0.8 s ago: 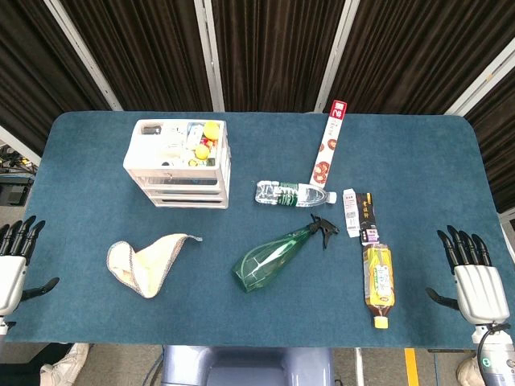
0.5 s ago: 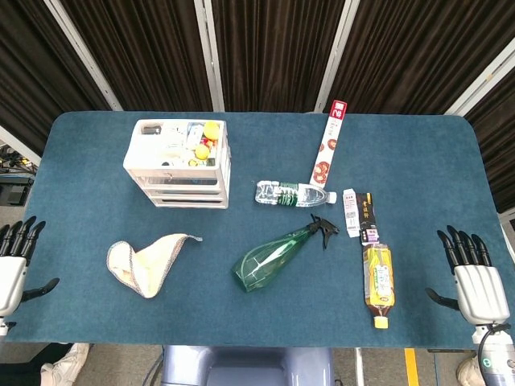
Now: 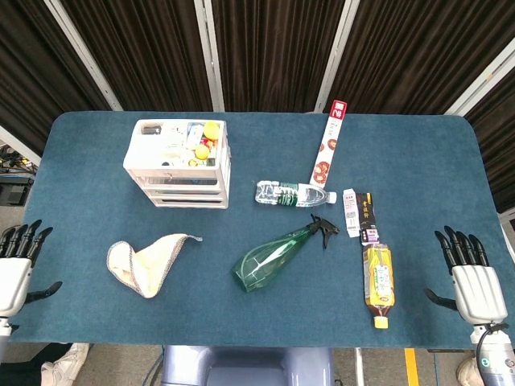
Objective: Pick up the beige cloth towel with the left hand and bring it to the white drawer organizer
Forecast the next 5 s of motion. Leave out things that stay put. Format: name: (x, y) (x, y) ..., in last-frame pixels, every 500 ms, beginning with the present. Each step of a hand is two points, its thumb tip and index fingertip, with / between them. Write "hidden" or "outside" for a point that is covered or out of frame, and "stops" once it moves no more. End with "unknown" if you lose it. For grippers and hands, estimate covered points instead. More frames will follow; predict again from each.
beige cloth towel: (147, 264) (147, 264) (149, 264) (149, 263) (144, 256) (145, 244) (151, 237) (159, 230) (163, 222) (156, 222) (149, 223)
left robot hand: (61, 282)/(52, 228) (93, 288)/(97, 238) (118, 288)/(126, 241) (138, 285)/(146, 247) (137, 268)/(139, 254) (134, 254)/(136, 242) (136, 251)/(138, 241) (142, 248)/(143, 238) (145, 244)/(146, 232) (137, 244)/(139, 232) (131, 245)/(131, 233)

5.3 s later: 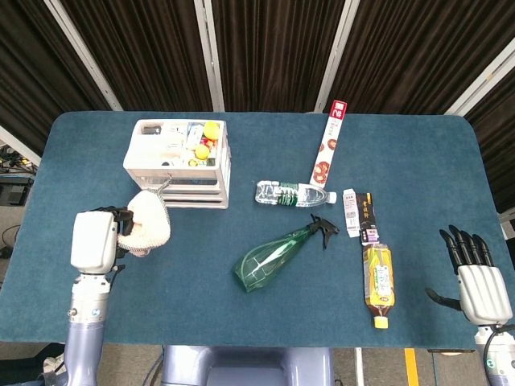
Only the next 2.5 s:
beige cloth towel: (145, 223) (140, 218) (130, 215) (130, 216) (146, 226) (159, 233)
left robot hand: (126, 244)/(127, 232) (121, 241)/(122, 228) (112, 238)/(111, 225) (107, 240)/(105, 220) (116, 251)/(110, 211) (122, 261)/(113, 204)

